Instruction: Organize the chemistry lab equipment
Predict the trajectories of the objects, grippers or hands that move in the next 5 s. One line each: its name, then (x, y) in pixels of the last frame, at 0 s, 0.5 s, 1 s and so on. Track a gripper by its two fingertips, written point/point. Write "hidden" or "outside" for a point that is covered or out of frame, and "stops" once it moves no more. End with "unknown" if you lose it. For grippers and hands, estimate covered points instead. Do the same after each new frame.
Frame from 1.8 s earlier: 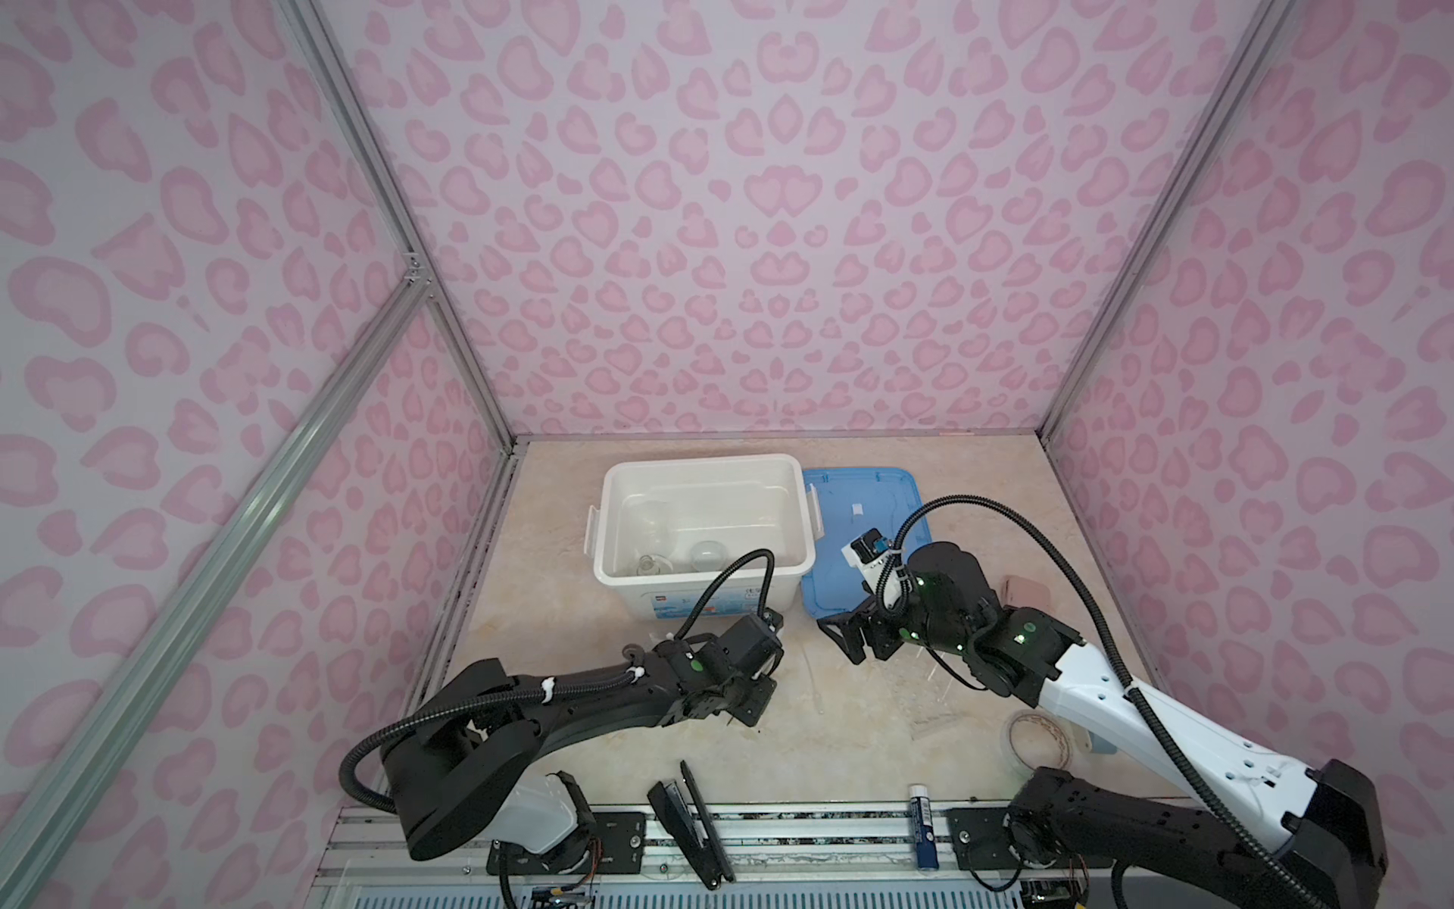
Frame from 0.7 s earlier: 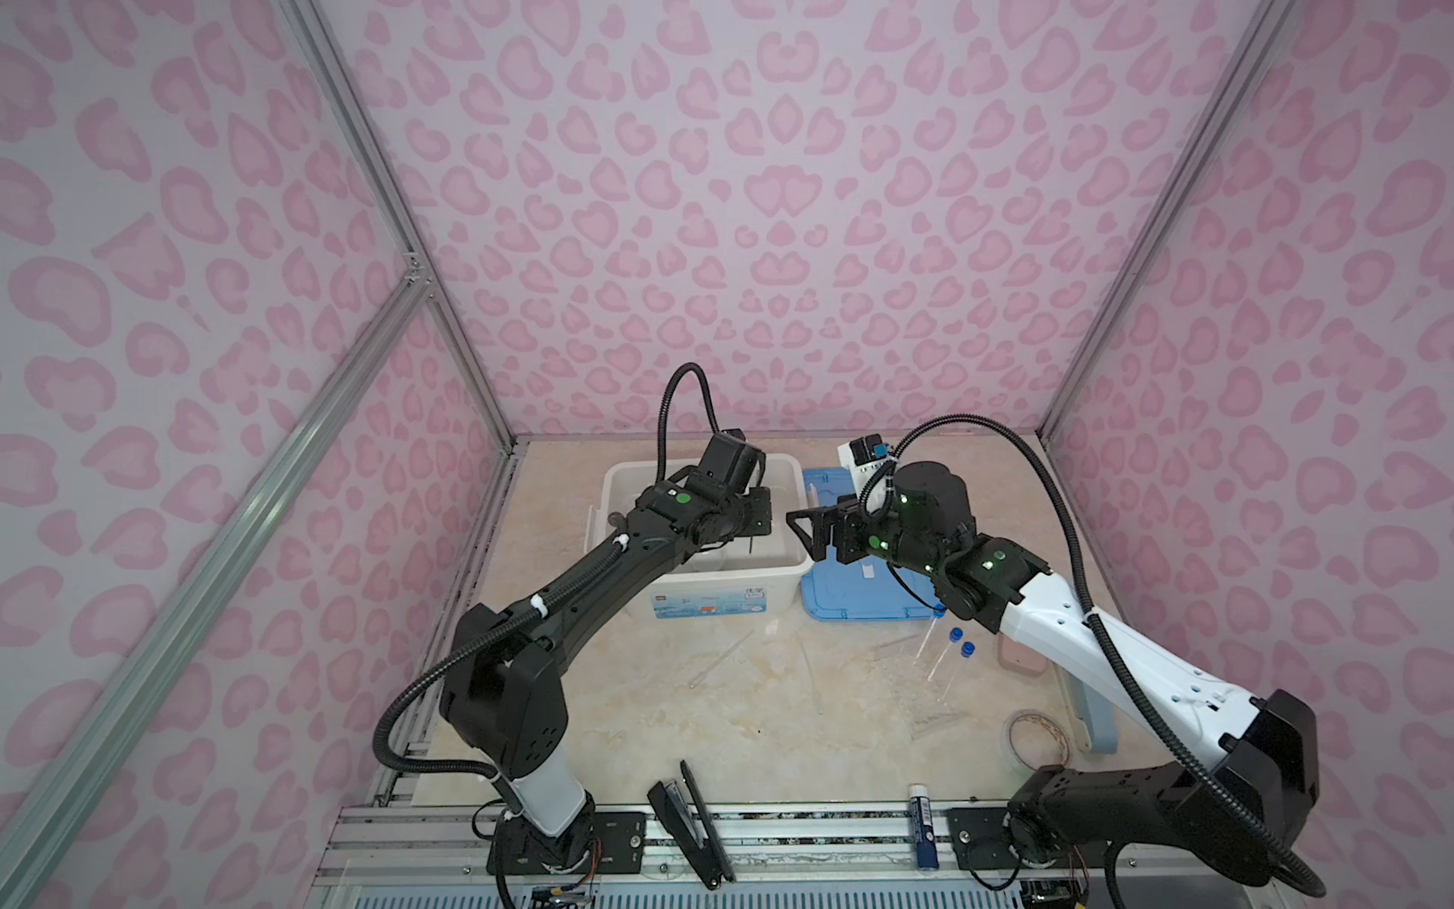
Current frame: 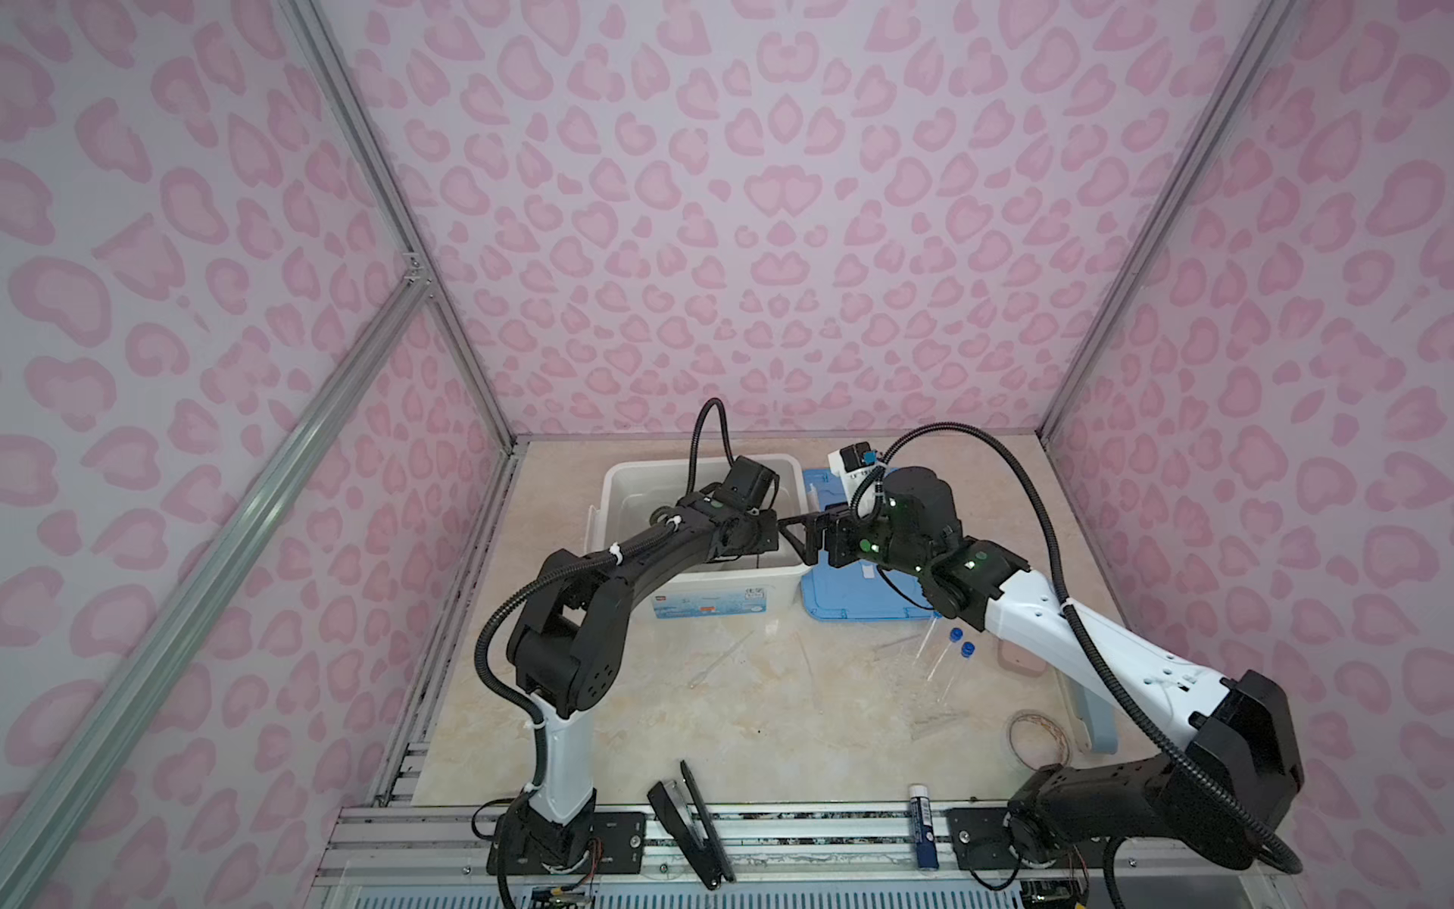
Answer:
robot's left gripper: (759, 536)/(761, 536) (755, 550)/(757, 549) (744, 560)/(745, 560) (737, 561)/(743, 561) (733, 560)/(745, 559) (722, 535)/(755, 532) (705, 503)/(760, 492) (743, 611)/(790, 603) (781, 690)/(818, 687) (799, 698)/(826, 698) (803, 705)/(824, 706)
robot's right gripper: (780, 523)/(825, 510) (778, 526)/(822, 512) (777, 528)/(820, 514) (776, 529)/(820, 516) (776, 529)/(820, 516) (783, 522)/(827, 508) (810, 529)/(857, 507) (834, 594)/(880, 561) (836, 605)/(881, 573) (843, 606)/(890, 574) (848, 605)/(896, 574)

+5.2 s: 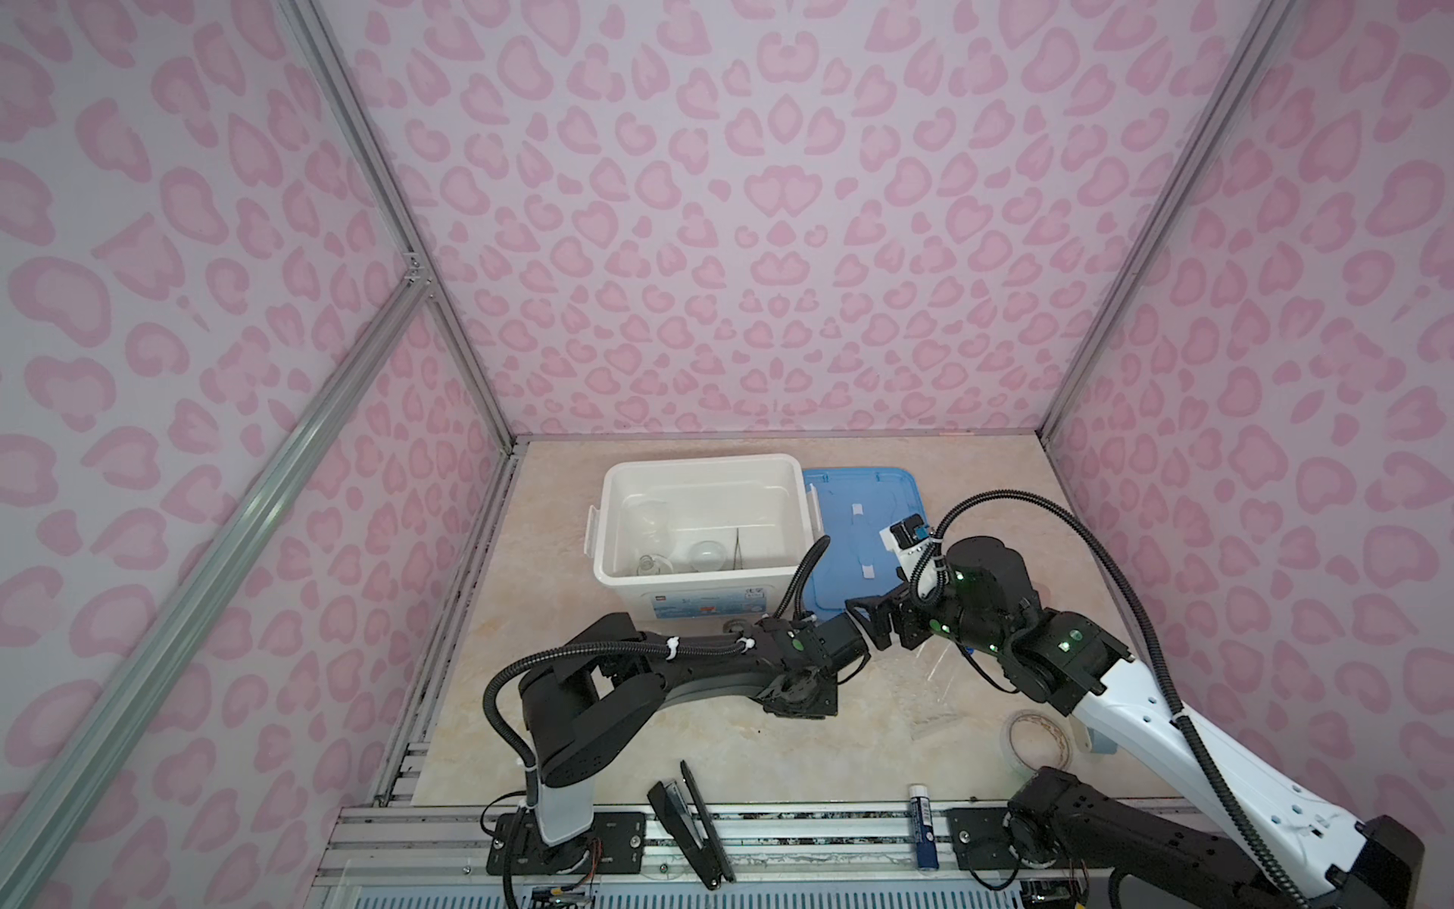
robot's left gripper: (803, 706)/(816, 706) (808, 706)/(810, 706) (820, 690)/(822, 690) (785, 579)/(788, 579) (777, 539)/(781, 538) (782, 560)/(786, 560) (779, 571)/(782, 571) (775, 579)/(781, 578) (763, 580)/(783, 578) (747, 560)/(788, 556) (731, 524)/(785, 518)
robot's right gripper: (848, 604)/(896, 573) (849, 603)/(898, 572) (873, 581)/(927, 555) (851, 547)/(905, 523) (811, 536)/(860, 513) (814, 536)/(863, 516) (802, 546)/(849, 526) (801, 545)/(847, 526) (801, 544)/(848, 526) (803, 542)/(850, 524) (814, 538)/(861, 519)

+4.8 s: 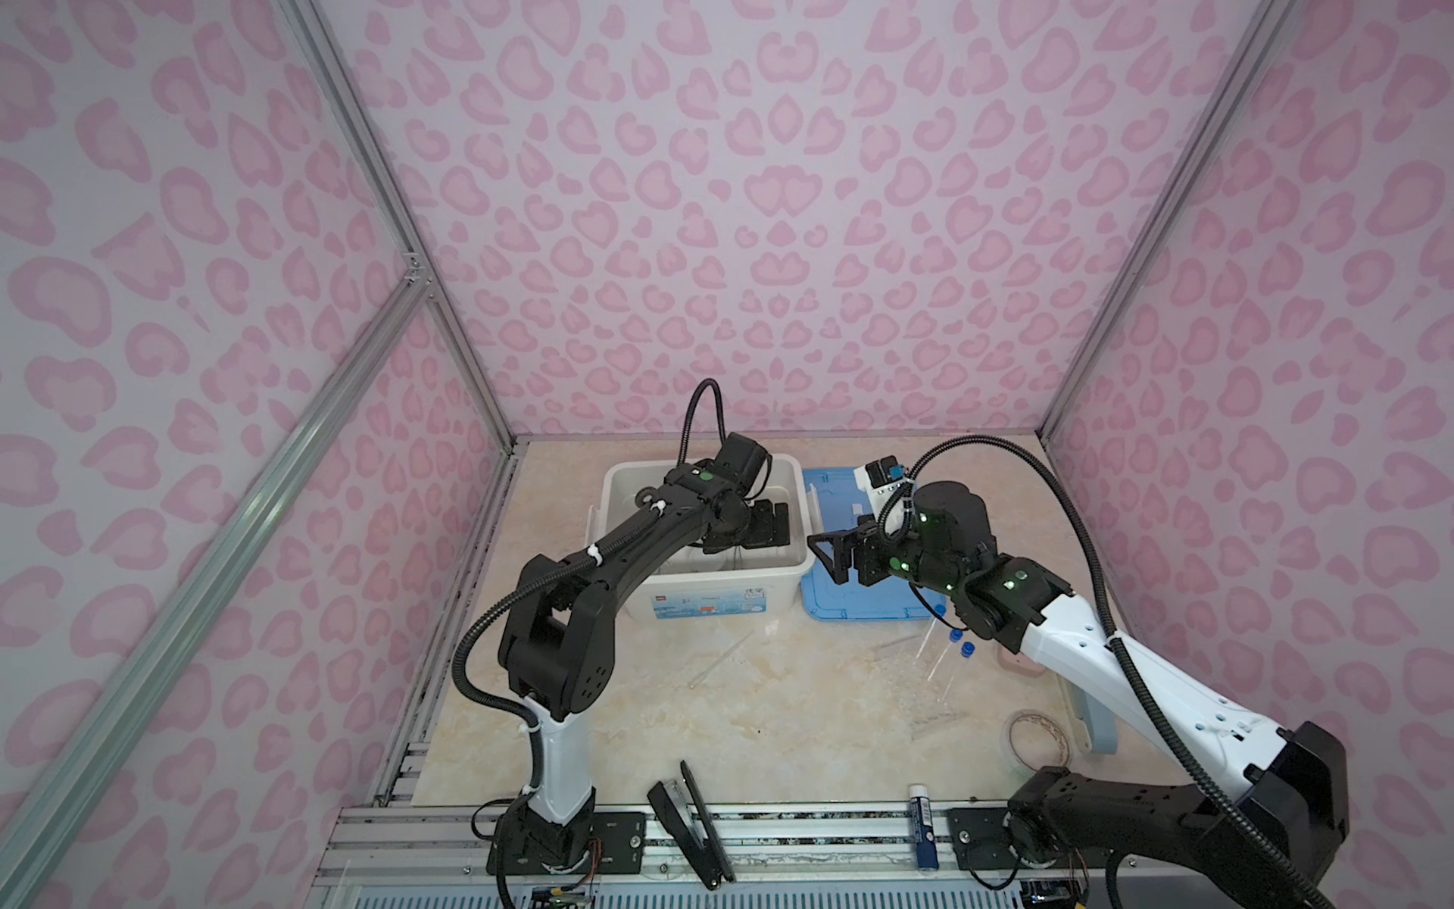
robot's left gripper: (736, 542)/(788, 536) (702, 513)/(759, 515) (676, 601)/(725, 609) (677, 661)/(715, 660) (692, 673)/(727, 675) (709, 676)/(728, 679) (718, 687)/(728, 689) (720, 697)/(730, 700) (718, 700)/(728, 703) (723, 703)/(723, 703) (753, 645)/(754, 646)
robot's right gripper: (809, 540)/(857, 522) (817, 542)/(862, 518) (809, 555)/(850, 526) (793, 567)/(833, 534) (790, 562)/(832, 530) (791, 562)/(832, 530) (791, 562)/(833, 530) (791, 563)/(833, 531) (789, 563)/(831, 531) (791, 563)/(832, 532) (819, 536)/(866, 508)

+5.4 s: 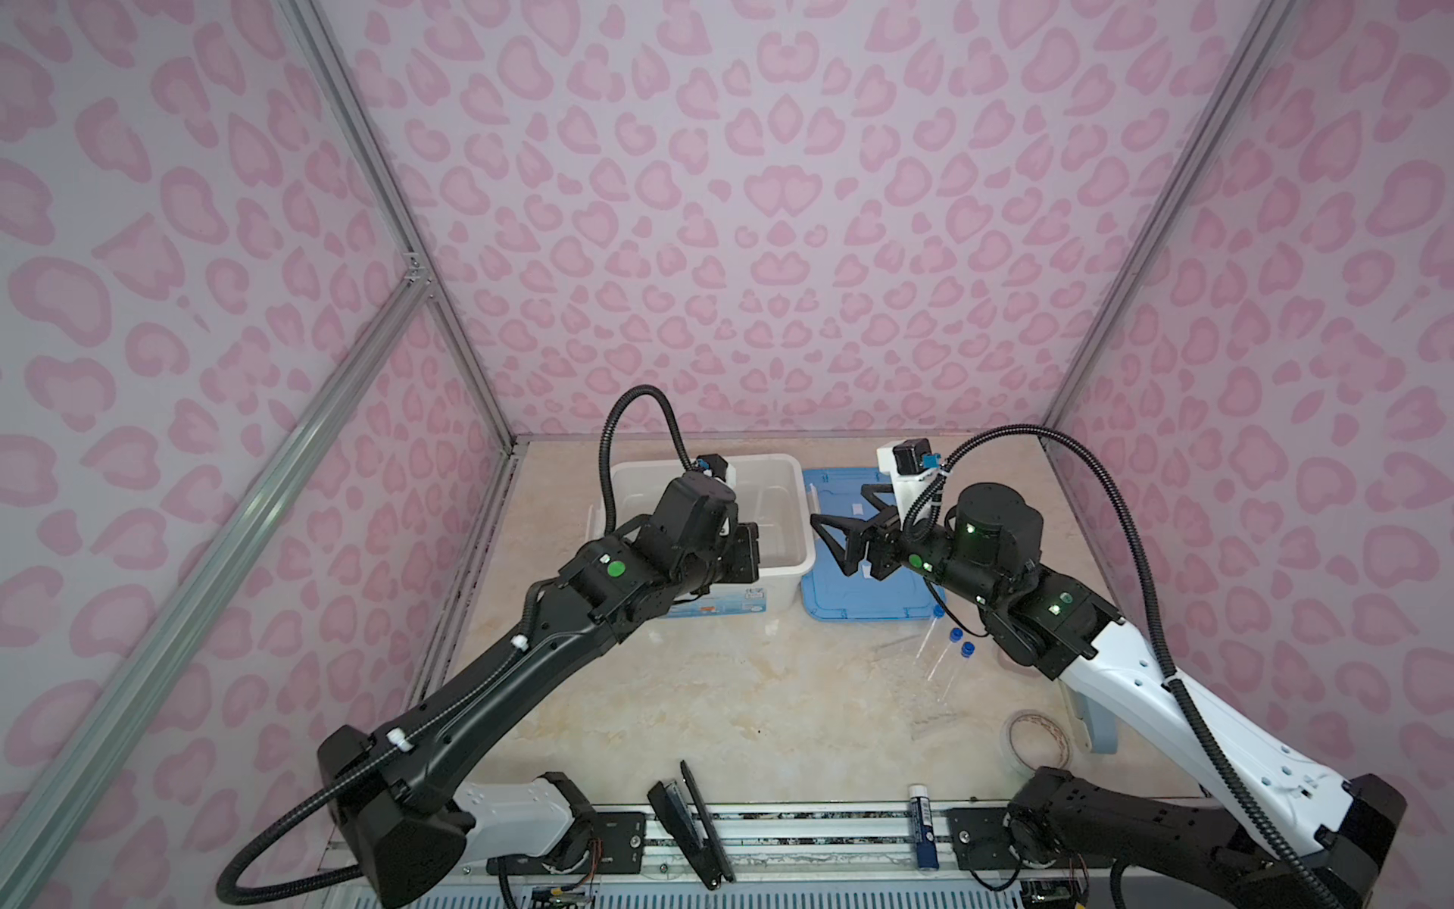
robot's left gripper: (753, 543)/(754, 542) (771, 533)/(772, 533) (777, 549)/(778, 549) (778, 556)/(780, 555) (775, 565)/(781, 563) (767, 566)/(783, 562) (745, 546)/(787, 536) (733, 513)/(786, 499) (739, 533)/(790, 524) (769, 544)/(819, 544) (769, 557)/(818, 558)
robot's right gripper: (813, 518)/(861, 490) (800, 522)/(848, 501) (793, 541)/(838, 516) (790, 544)/(834, 517) (788, 546)/(831, 520) (788, 546)/(832, 520) (797, 537)/(842, 512) (844, 518)/(896, 501) (905, 516)/(959, 515) (926, 544)/(956, 547) (928, 555)/(943, 556)

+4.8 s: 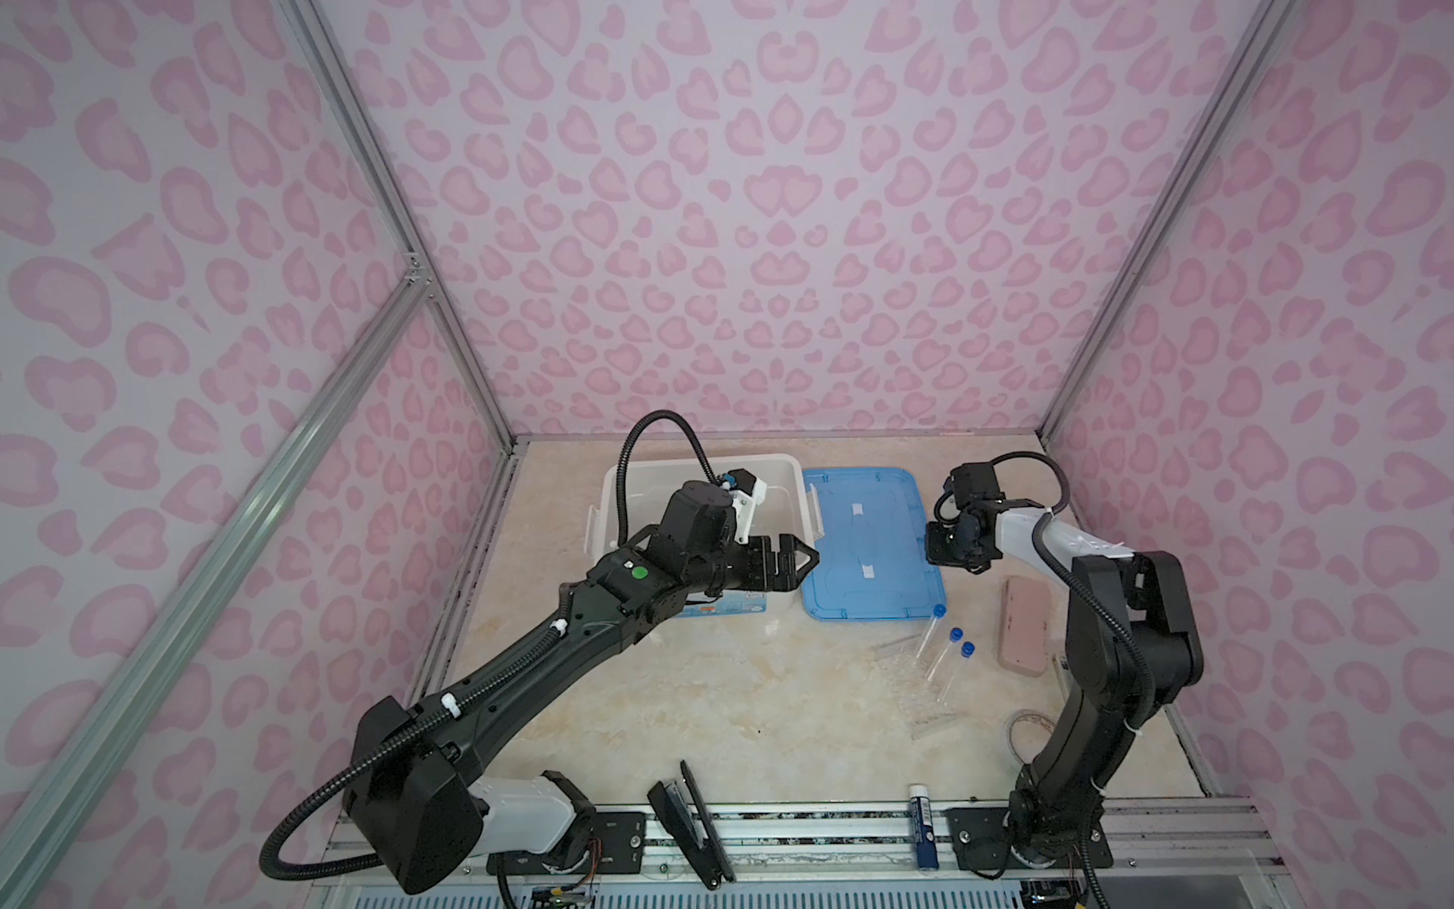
blue plastic lid: (868, 541) (868, 541) (872, 532) (886, 506) (900, 480) (913, 454) (902, 457) (897, 459) (857, 454) (730, 443) (700, 452)
robot's left gripper: (767, 557)/(816, 557) (769, 557)/(818, 557) (769, 553)/(819, 552) (782, 540)/(830, 543) (791, 503)/(836, 511) (814, 476)/(851, 482) (833, 483)/(848, 484) (840, 487)/(845, 487) (814, 480)/(818, 481) (685, 455)/(692, 457) (668, 474)/(674, 478)
robot's right gripper: (927, 553)/(947, 556) (929, 559)/(941, 560) (940, 544)/(942, 544) (978, 504)/(981, 504) (1021, 477)/(1024, 477) (1005, 485)/(1007, 486) (984, 493)/(986, 493) (972, 495)/(975, 496) (939, 487)/(973, 492) (907, 453)/(941, 460) (862, 407)/(896, 422)

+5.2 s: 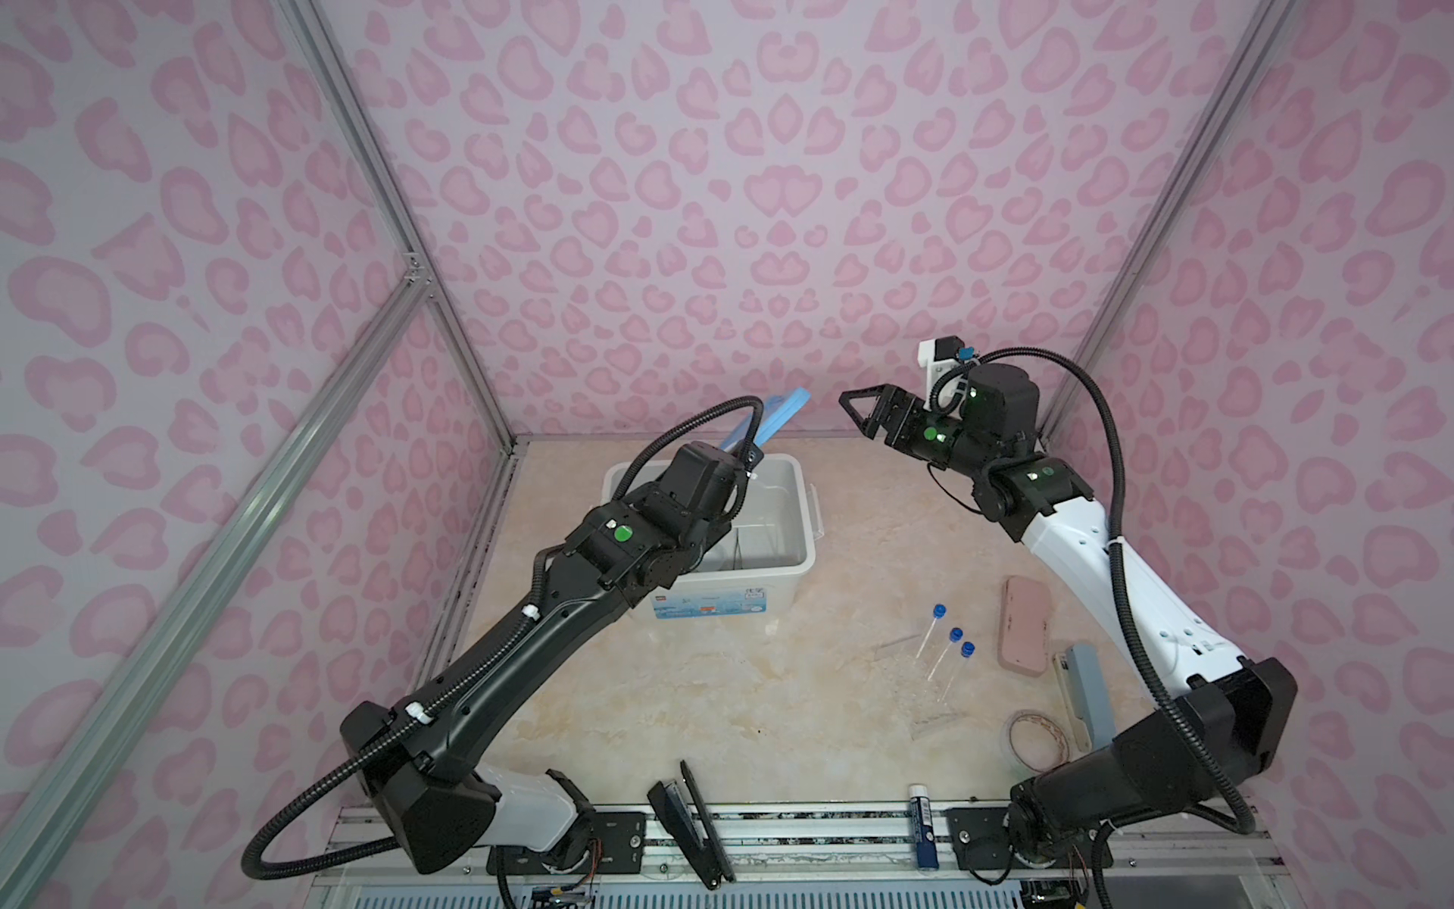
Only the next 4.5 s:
blue plastic lid: (713, 461) (718, 488) (723, 509) (728, 519) (730, 525) (731, 525) (728, 517) (722, 507) stops
robot's left gripper: (687, 489)/(692, 494) (710, 509)/(715, 516) (709, 533)/(724, 553) (701, 550)/(733, 582) (685, 569)/(727, 601) (677, 573)/(721, 600) (672, 565)/(718, 591) (664, 569)/(713, 594) (660, 578)/(716, 596) (595, 546)/(638, 523)
robot's right gripper: (842, 397)/(877, 414) (819, 432)/(845, 447) (818, 477)/(837, 489) (816, 497)/(834, 509) (814, 511)/(828, 520) (816, 511)/(825, 517) (810, 494)/(818, 500) (808, 487)/(815, 493) stops

